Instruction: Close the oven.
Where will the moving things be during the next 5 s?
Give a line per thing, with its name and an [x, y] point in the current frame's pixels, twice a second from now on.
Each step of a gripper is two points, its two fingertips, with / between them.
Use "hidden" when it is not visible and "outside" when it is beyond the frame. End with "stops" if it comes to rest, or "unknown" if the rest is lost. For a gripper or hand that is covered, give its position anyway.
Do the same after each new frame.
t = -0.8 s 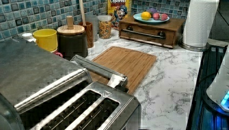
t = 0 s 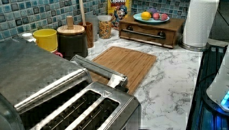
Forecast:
toaster oven door: [85, 80] [85, 80] [85, 80] [85, 80] [85, 80] [85, 80] [85, 80] [85, 79] [83, 76] [77, 73] [69, 71]
robot gripper: outside [116, 18]/[117, 19] [114, 31]/[116, 32] [112, 47]/[114, 48] [110, 59]/[112, 60] [107, 66]/[109, 67] [102, 73]/[104, 74] [100, 72]/[102, 74] [97, 68]/[99, 70] [85, 62]/[88, 64] [68, 55]/[71, 57]

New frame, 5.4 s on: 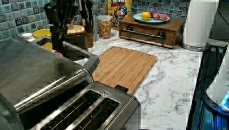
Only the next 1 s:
robot gripper: [55, 50]/[58, 51] [57, 43]/[59, 43] [58, 38]/[60, 39]

